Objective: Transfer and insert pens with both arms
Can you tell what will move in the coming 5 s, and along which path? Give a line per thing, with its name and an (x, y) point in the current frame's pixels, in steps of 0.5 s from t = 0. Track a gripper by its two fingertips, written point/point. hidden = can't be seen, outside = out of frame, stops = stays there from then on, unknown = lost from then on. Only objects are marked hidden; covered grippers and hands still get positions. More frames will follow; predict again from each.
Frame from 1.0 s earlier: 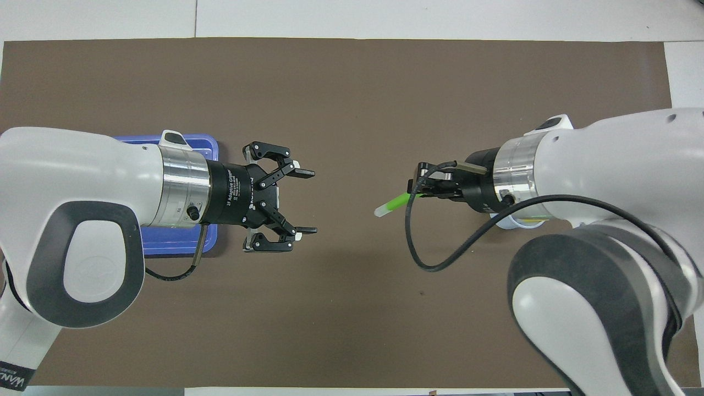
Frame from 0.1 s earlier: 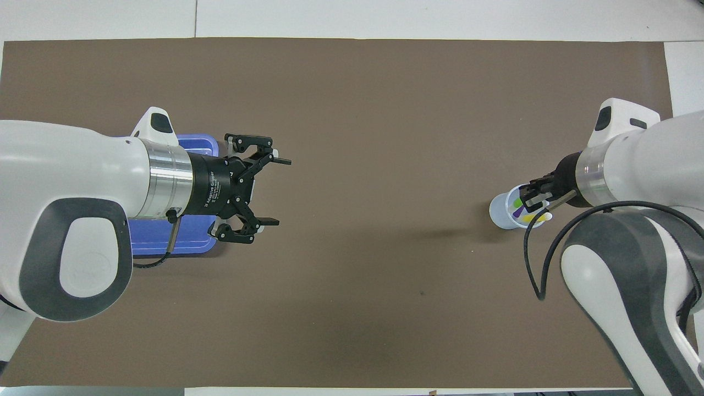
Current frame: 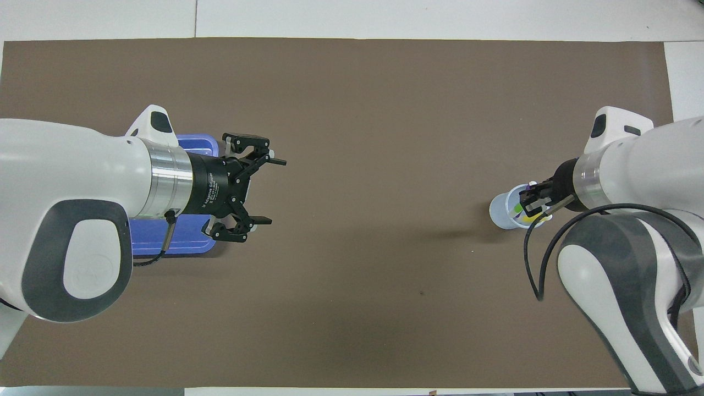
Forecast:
robot's left gripper: (280, 162)/(268, 216) (237, 173)/(210, 220) (168, 174)/(117, 200) (122, 199)/(59, 195) (110, 211)/(47, 206) (112, 198)/(53, 199) (116, 194)/(57, 194) stops
robot's right gripper: (532, 191)/(524, 196) (531, 194)/(524, 198) (527, 191)/(520, 196) (523, 195)/(517, 199) (522, 196)/(516, 200) (525, 195)/(513, 202) (548, 174)/(511, 199) (579, 168)/(533, 190) (649, 189)/(590, 202) (673, 190)/(613, 197) (677, 190)/(617, 196)

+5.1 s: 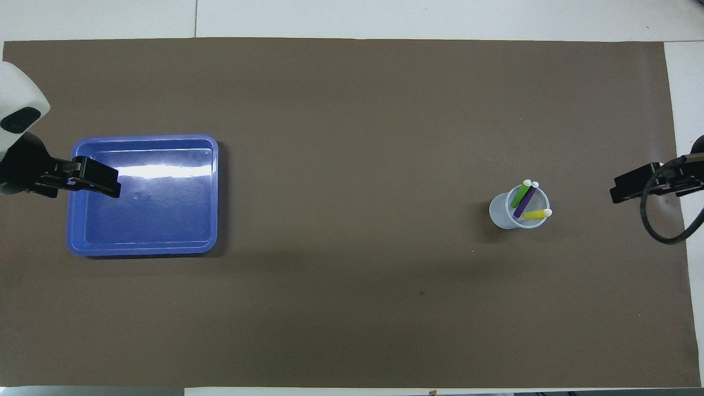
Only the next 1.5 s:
robot's right gripper: (676, 189)/(616, 195) (681, 174)/(620, 181) (681, 169)/(619, 177) (680, 169)/(618, 174)

